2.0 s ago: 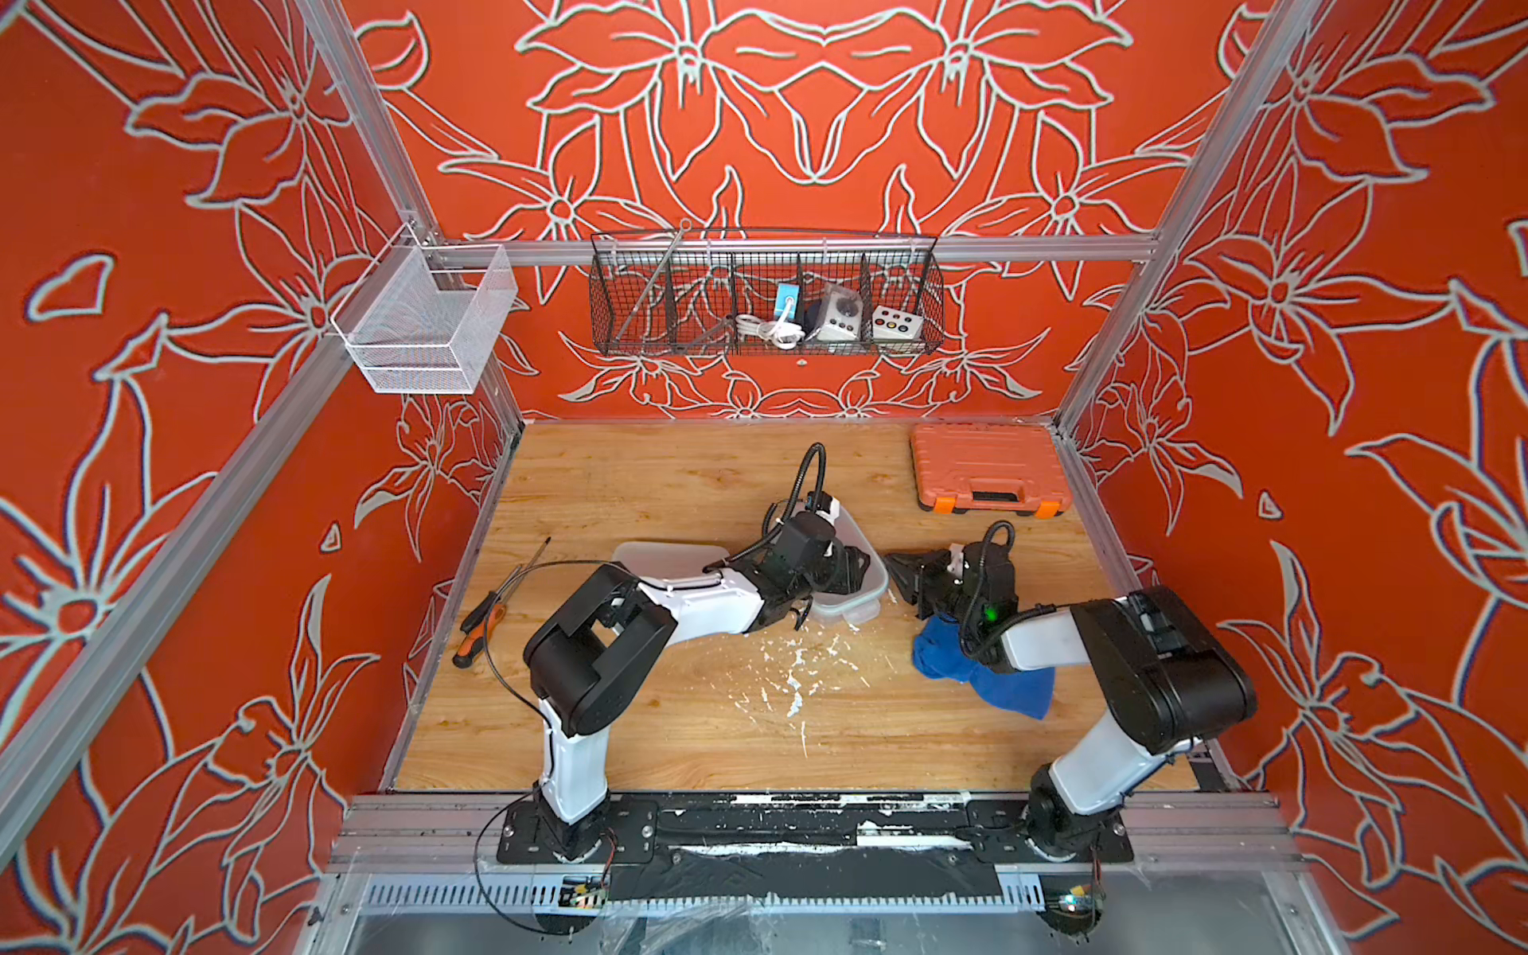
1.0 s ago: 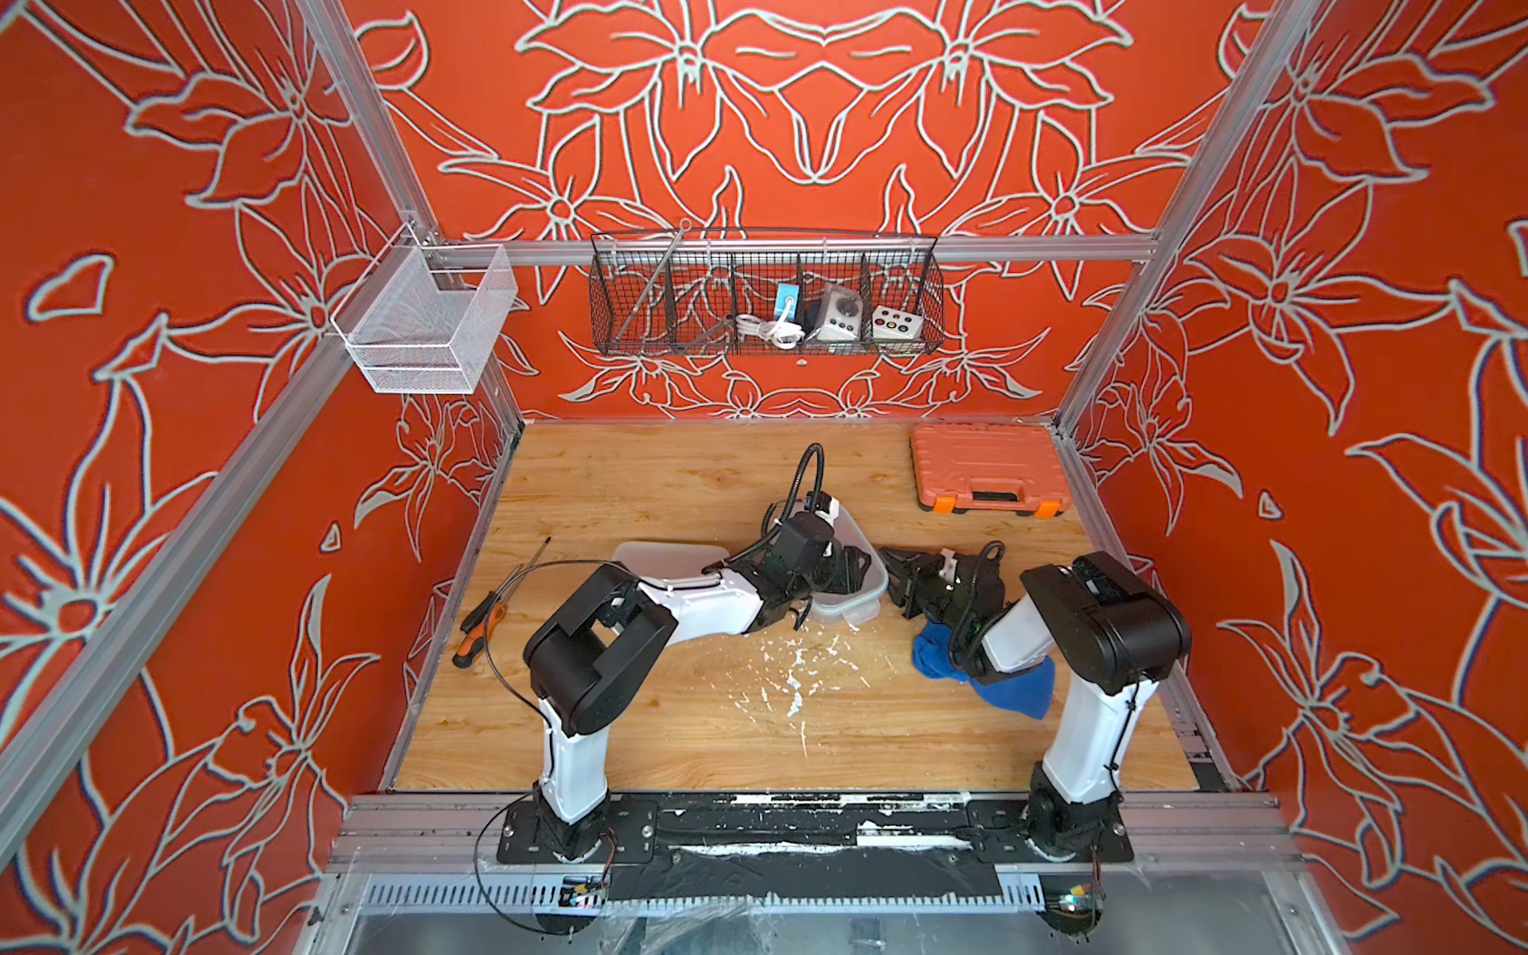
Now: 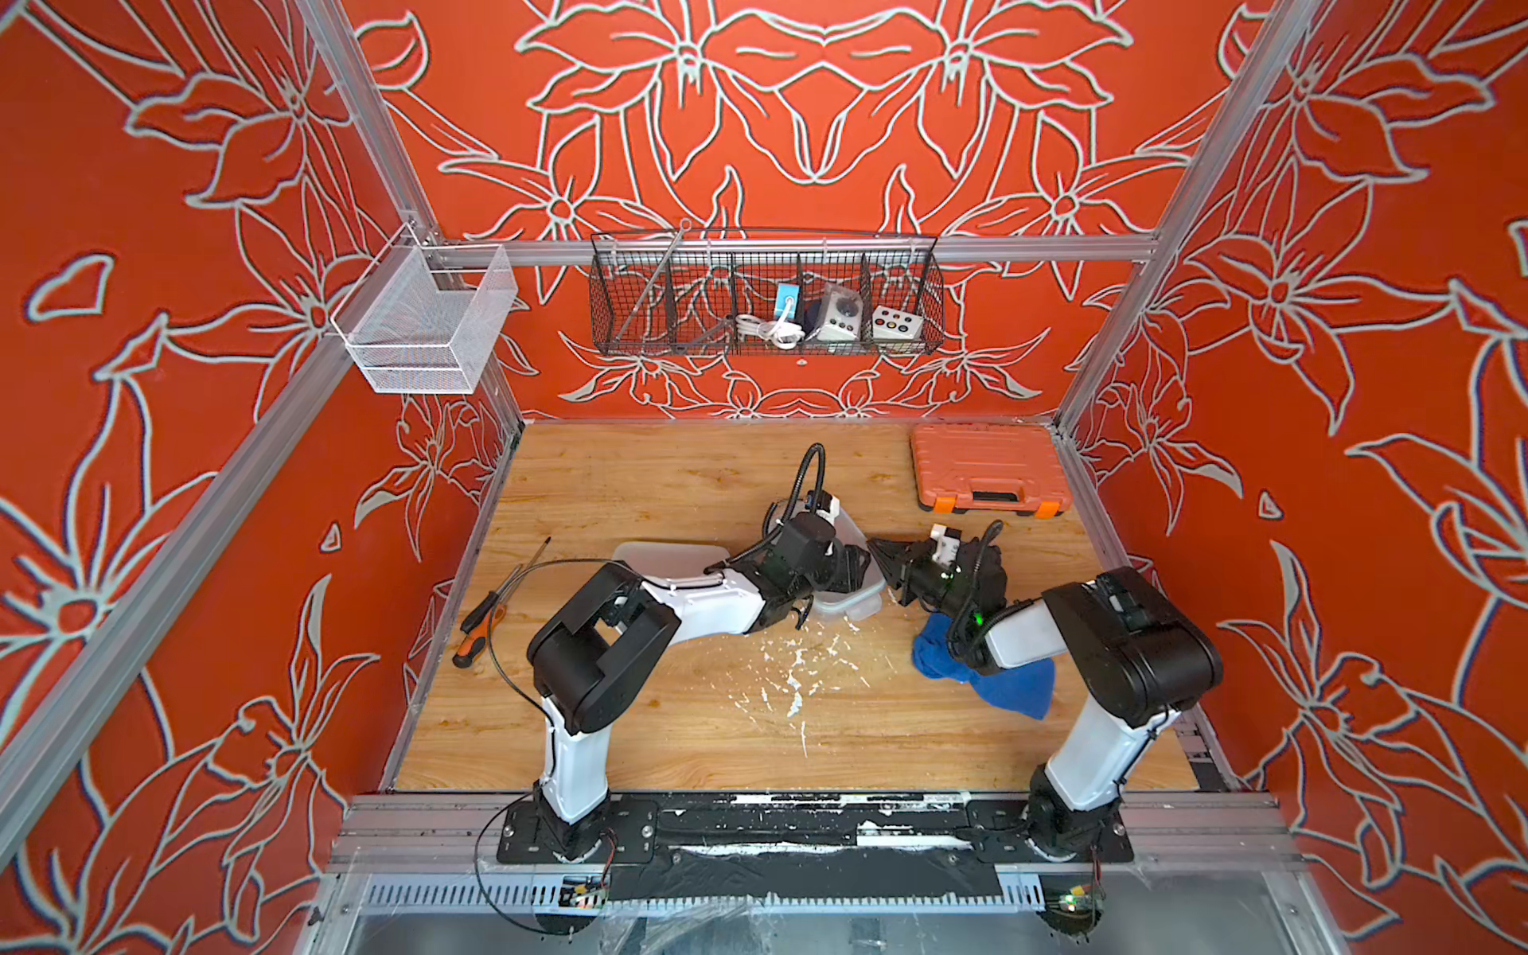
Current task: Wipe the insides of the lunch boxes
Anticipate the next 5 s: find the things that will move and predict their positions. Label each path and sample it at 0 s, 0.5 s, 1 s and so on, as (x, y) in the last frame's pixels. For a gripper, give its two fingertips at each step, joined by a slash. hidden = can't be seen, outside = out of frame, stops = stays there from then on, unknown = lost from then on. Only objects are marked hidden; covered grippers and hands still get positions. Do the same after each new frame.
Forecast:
robot's left gripper: (842, 556)/(871, 560) (829, 561)/(861, 563) (810, 557)/(848, 556) (800, 554)/(841, 552) (800, 553)/(840, 552) (790, 547)/(831, 545) (794, 546)/(834, 545) (805, 548)/(846, 548) (815, 551)/(855, 552) (810, 552)/(852, 552) (791, 560)/(829, 557)
robot's right gripper: (871, 541)/(870, 545) (876, 538)/(875, 555) (892, 529)/(896, 548) (882, 541)/(885, 561) (871, 555)/(872, 574) (860, 577)/(861, 596) (864, 563)/(863, 583) (856, 555)/(853, 576) (854, 557)/(853, 566) (862, 570)/(861, 589) (861, 570)/(858, 589)

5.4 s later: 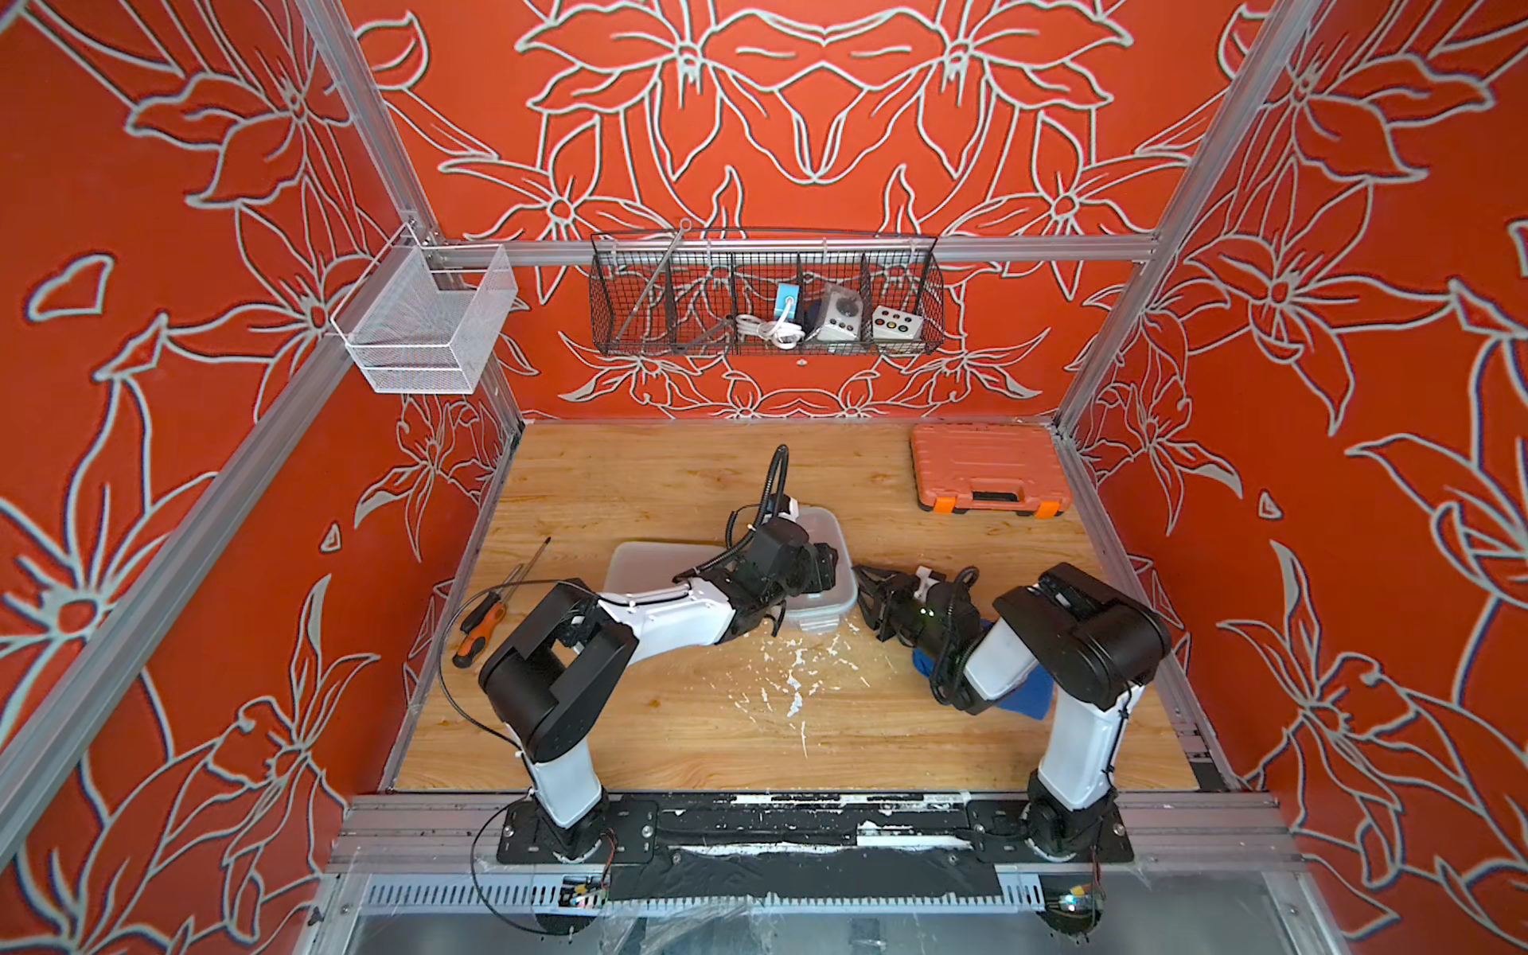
robot's left gripper: (800, 558)/(837, 556) (807, 558)/(843, 557) (808, 559)/(845, 558) (808, 559)/(845, 558) (811, 561)/(847, 560) (810, 560)/(847, 559) (810, 560)/(846, 558) (789, 562)/(826, 558) (752, 562)/(790, 553) (706, 553)/(743, 538) (683, 550)/(720, 531)
robot's right gripper: (855, 568)/(852, 585) (855, 571)/(854, 580) (858, 568)/(856, 585) (857, 568)/(854, 585) (849, 562)/(847, 578) (852, 565)/(850, 573) (851, 563)/(850, 573) (847, 551)/(846, 560) (848, 544)/(848, 546) (833, 514)/(833, 515) (825, 519)/(825, 519)

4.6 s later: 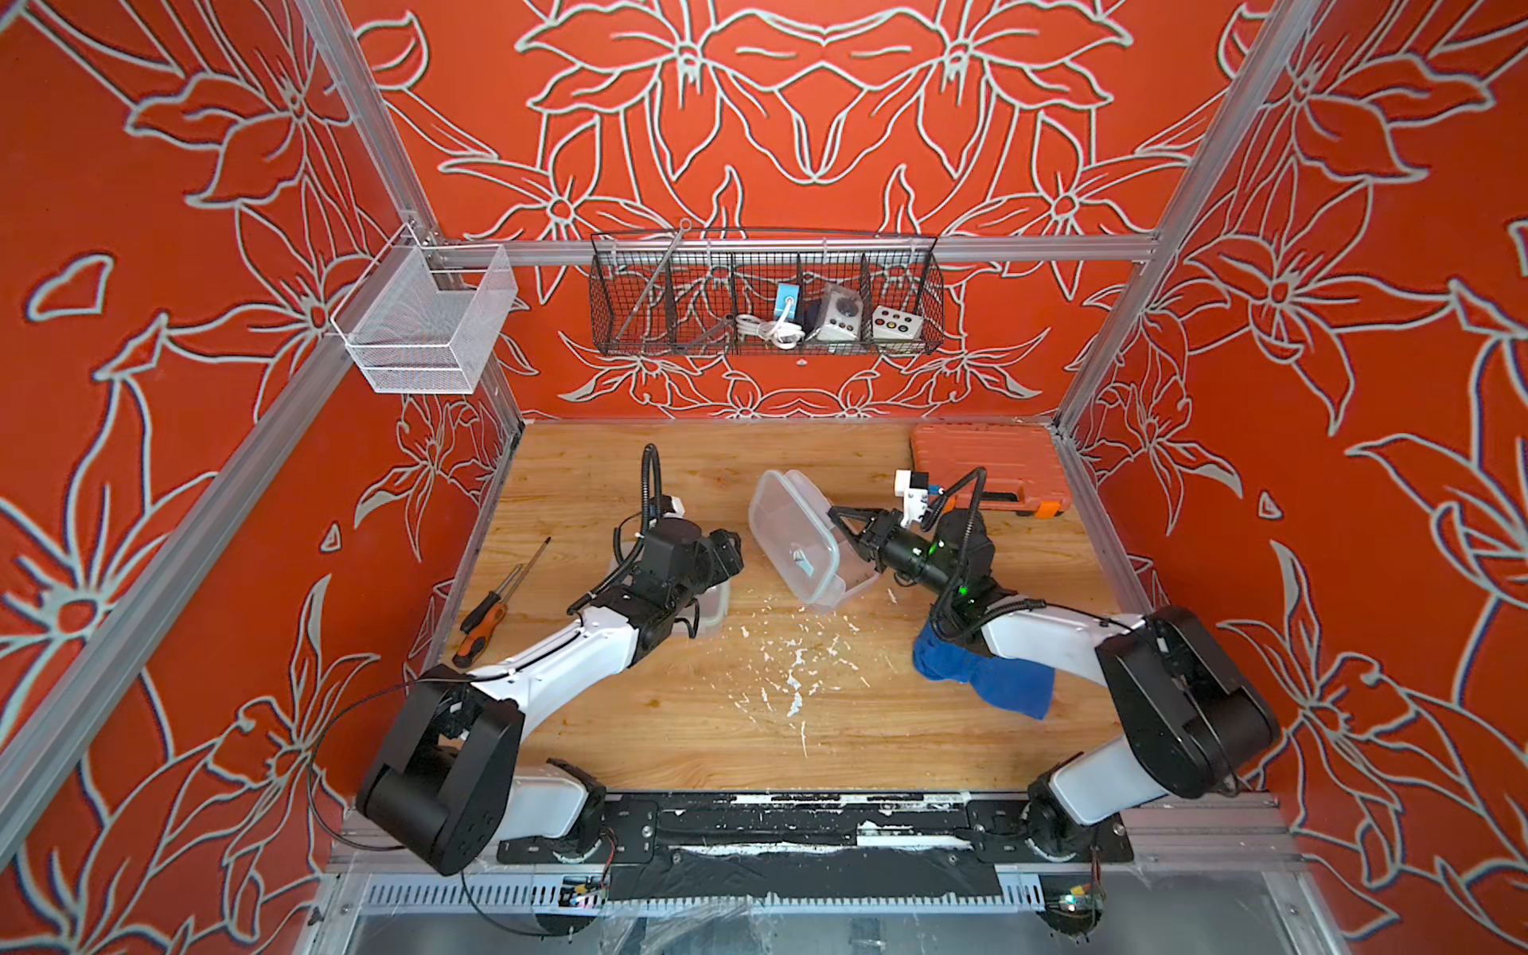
clear plastic lid: (795, 535) (800, 542) (854, 530) (984, 547) (974, 559) (974, 575) stops
blue cloth: (984, 661) (984, 661) (984, 661) (984, 661) (984, 661) (984, 661) (984, 661) (984, 661) (972, 656) (924, 586) (876, 548)
robot's left gripper: (699, 552)/(736, 537) (682, 549)/(719, 531) (688, 553)/(724, 534) (708, 548)/(742, 531) (716, 547)/(749, 531) (723, 541)/(755, 525) (726, 540)/(759, 524) (742, 542)/(774, 527) (746, 537)/(779, 523) (747, 533)/(780, 519) (746, 524)/(780, 513)
robot's right gripper: (831, 510)/(832, 511) (817, 519)/(817, 519) (890, 464)/(891, 464) (980, 513)/(982, 513) (950, 554)/(952, 554) (949, 587)/(969, 587) (959, 649)/(986, 659) (955, 668)/(988, 678) (963, 670)/(965, 670) (936, 582)/(938, 582) (862, 562)/(863, 562)

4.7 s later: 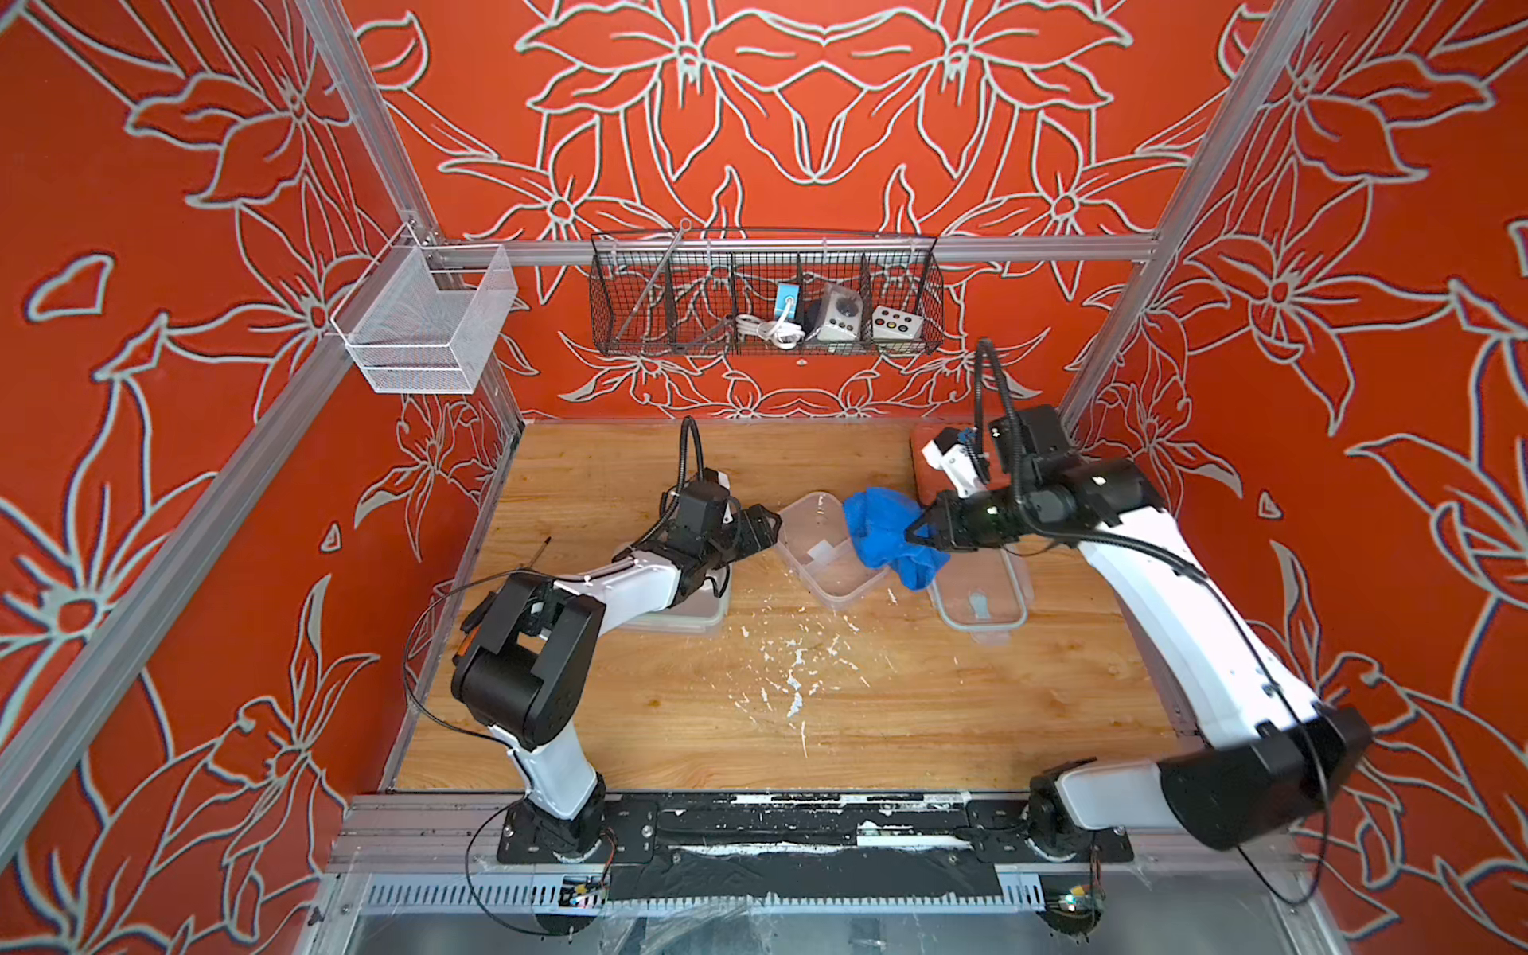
blue cloth: (893, 537) (862, 557) (834, 576) (854, 586) (875, 567) (868, 545) (838, 573) (844, 545) (882, 505) (931, 479) (942, 483)
robot's left gripper: (746, 533)/(779, 519) (752, 517)/(786, 510) (763, 532)/(792, 527) (780, 537)/(791, 536) (784, 537)/(793, 536) (782, 538)/(790, 537) (764, 531)/(773, 530) (769, 518)/(779, 517) (755, 494)/(780, 492) (795, 588)/(823, 586) (810, 580)/(834, 577)
robot's right gripper: (906, 536)/(907, 536) (858, 566)/(859, 566) (811, 598)/(812, 598) (853, 611)/(854, 610) (884, 577)/(886, 577) (863, 546)/(864, 546) (823, 595)/(824, 595) (846, 548)/(848, 548) (876, 507)/(878, 507) (941, 465)/(943, 465) (948, 472)/(949, 472)

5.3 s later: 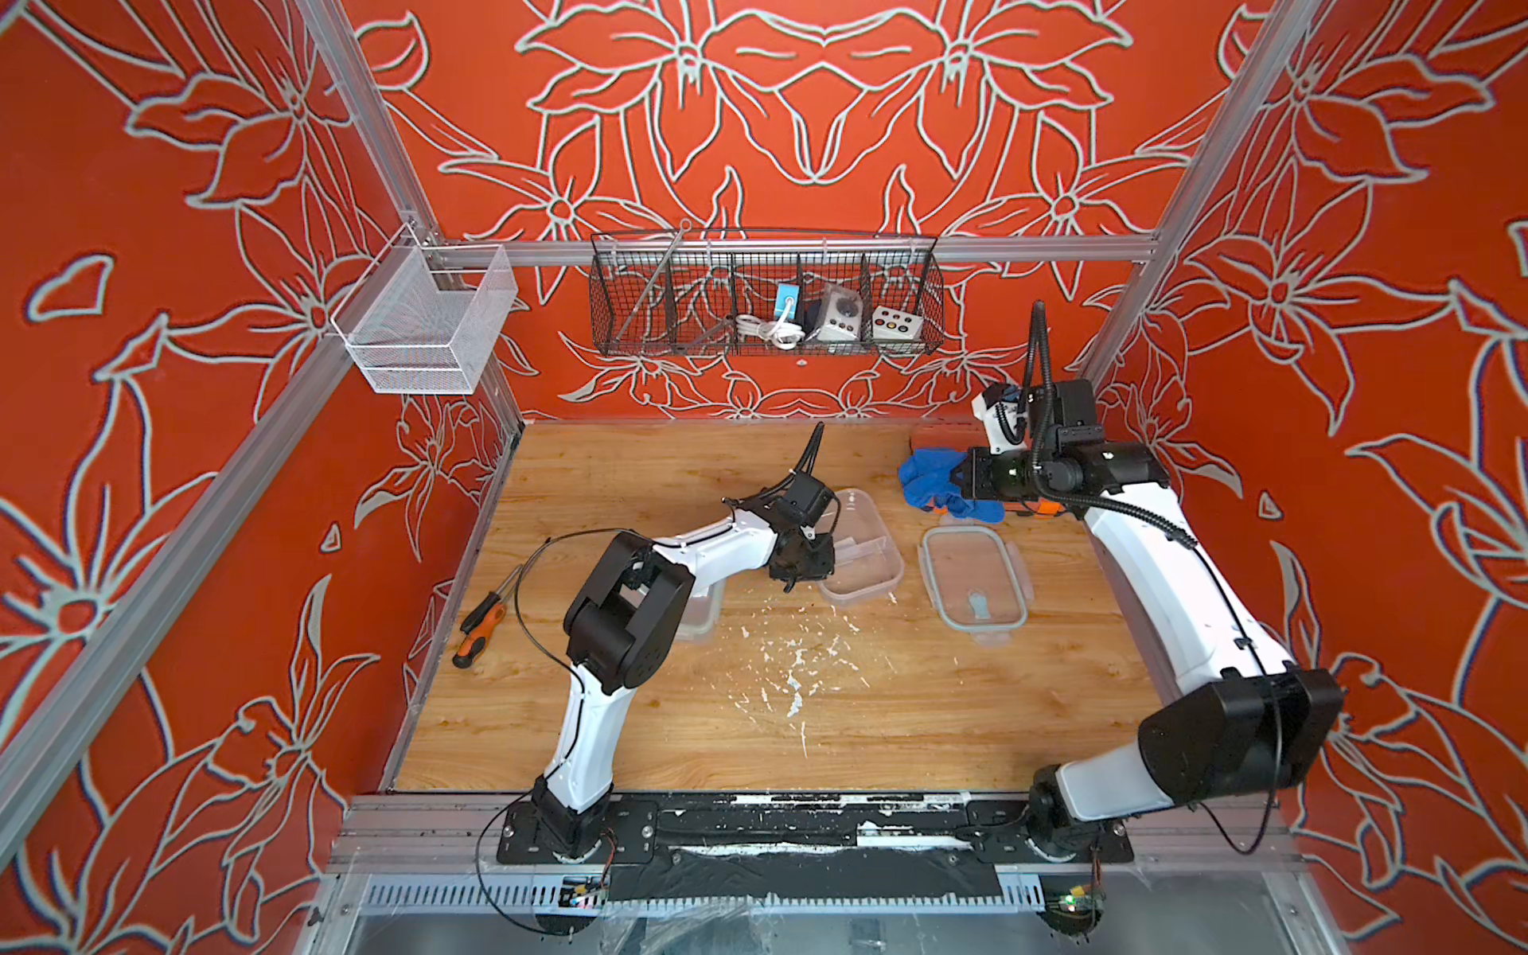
clear plastic lunch box: (855, 547) (852, 554) (852, 552) (853, 552) (865, 556) (865, 564) (848, 568) (848, 568) (835, 579) (845, 577) (852, 565)
blue cloth: (948, 485) (912, 501) (914, 501) (910, 499) (906, 498) (897, 514) (880, 546) (869, 561) (854, 588) (867, 588) (877, 570)
robot's left gripper: (816, 568)/(827, 567) (814, 530)/(817, 531) (780, 563)/(805, 562) (815, 591)/(846, 582) (820, 595)/(842, 586) (802, 557)/(806, 555) stops
robot's right gripper: (953, 474)/(955, 474) (925, 491)/(926, 491) (922, 496)/(924, 496) (915, 492)/(916, 492) (917, 491)/(919, 491) (900, 508)/(902, 508) (887, 545)/(889, 545) (862, 563)/(864, 563) (835, 608)/(837, 608) (884, 615)/(885, 615) (896, 580)/(897, 579)

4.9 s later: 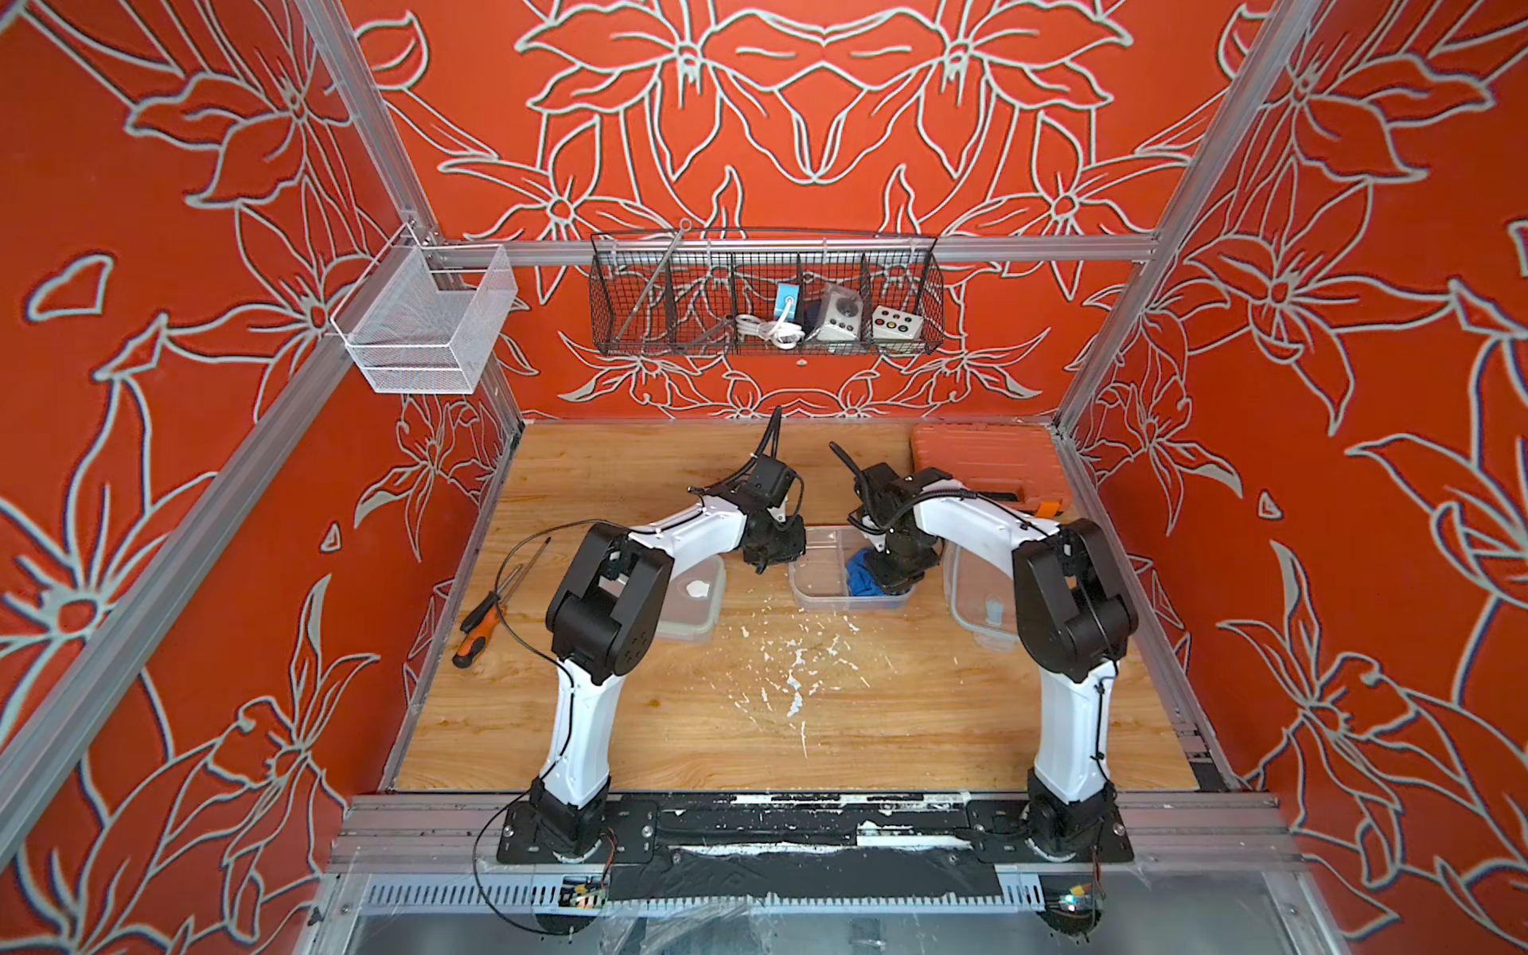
clear plastic lunch box: (852, 566) (852, 563) (845, 560) (843, 555) (850, 527) stops
blue cloth: (879, 573) (869, 556) (860, 551) (861, 555) (870, 497) (890, 542) (902, 611) (898, 617) (891, 621) stops
robot's left gripper: (795, 551)/(799, 550) (797, 551)/(800, 550) (792, 548)/(795, 547) (789, 541)/(792, 541) (798, 509)/(801, 508) (798, 506)/(809, 503) (787, 507)/(820, 499) (762, 488)/(808, 475) (762, 520)/(804, 510) (819, 596)/(848, 601) (880, 607)/(902, 613)
robot's right gripper: (899, 587)/(900, 587) (886, 558)/(887, 558) (848, 551)/(849, 551) (841, 572)/(842, 572) (879, 483)/(880, 483) (901, 525)/(902, 525) (905, 603)/(906, 604) (882, 593)/(915, 595) (872, 573)/(915, 578) (864, 558)/(901, 570) (862, 552)/(894, 571)

